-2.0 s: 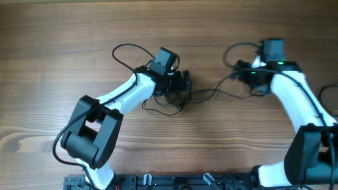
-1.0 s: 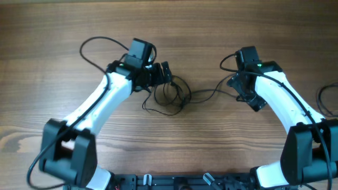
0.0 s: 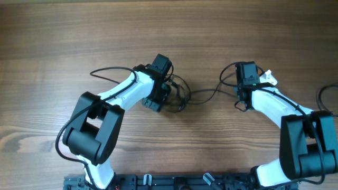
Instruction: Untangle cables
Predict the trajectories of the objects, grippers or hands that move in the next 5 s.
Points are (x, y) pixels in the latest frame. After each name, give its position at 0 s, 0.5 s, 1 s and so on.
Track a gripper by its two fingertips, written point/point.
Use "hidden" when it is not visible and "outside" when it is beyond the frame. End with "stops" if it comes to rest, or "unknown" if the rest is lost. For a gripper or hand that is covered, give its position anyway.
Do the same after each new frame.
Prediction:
black cable: (207, 93) hidden hidden (240, 98) (240, 100) (235, 97) (290, 50) (310, 38) (317, 37) stops
black cable with silver plug: (170, 92) (142, 95) (143, 93) (144, 92) (145, 91) (145, 91) (145, 91) (145, 91) (145, 91) (144, 89) (143, 88)
robot's left gripper: (159, 107)/(164, 98) (124, 106)/(124, 106) (122, 102)/(123, 101) (131, 100)/(133, 98) (131, 101)/(135, 96) (128, 104)/(137, 91) (127, 106)/(140, 88) (127, 106)/(140, 88) (127, 106)/(140, 88) (123, 104)/(140, 86) (65, 104)/(76, 73)
robot's right gripper: (247, 92)/(249, 94) outside (259, 38)/(259, 38) (246, 85)/(247, 86) (230, 91)/(253, 99) (240, 92)/(241, 92) (311, 16)/(311, 16) outside (332, 11)/outside outside/(335, 7) (182, 38)/(206, 32)

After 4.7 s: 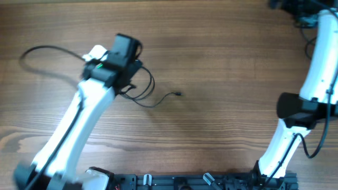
black cable with silver plug: (143, 88) (143, 88) (143, 88) (142, 88) (142, 88) (137, 86) (172, 64) (215, 50) (257, 36) stops
robot's left gripper: (110, 85)/(128, 63) (53, 117)/(60, 84) (55, 120)/(62, 87) (55, 123)/(63, 90) (57, 123)/(65, 91) (58, 122)/(66, 90) (64, 118)/(72, 87) (72, 115)/(80, 85) (75, 114)/(83, 84) (76, 114)/(86, 84) (55, 123)/(81, 102)
robot's right gripper: (262, 3)/(289, 15) (153, 74)/(169, 62) (131, 104)/(143, 86) (124, 84)/(136, 64) (131, 80)/(141, 65) (141, 68)/(141, 68) (190, 49)/(190, 49) (262, 44)/(262, 45) (266, 31)/(288, 37) outside outside

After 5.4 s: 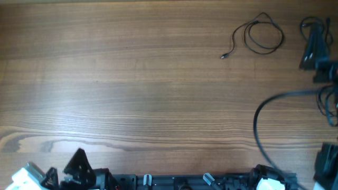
robot's left gripper: (54, 163)/(81, 144) (58, 184)/(84, 168) outside/(84, 181) (57, 127)/(81, 116) (78, 104)/(98, 95) (80, 106)/(100, 97) (80, 106)/(101, 97) (83, 103)/(110, 99) stops
robot's right gripper: (315, 23)/outside (312, 77)/outside (322, 110)/outside (316, 186)/outside outside outside outside outside outside (240, 97)/(275, 83) (237, 99)/(264, 94)

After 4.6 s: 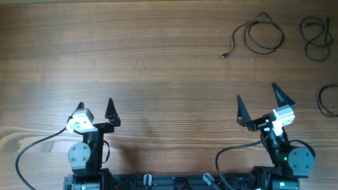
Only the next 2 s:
robot's right gripper: (239, 95)/(271, 83) (237, 100)/(263, 96) (237, 100)/(264, 96) (239, 99)/(268, 95) (239, 99)/(268, 95)

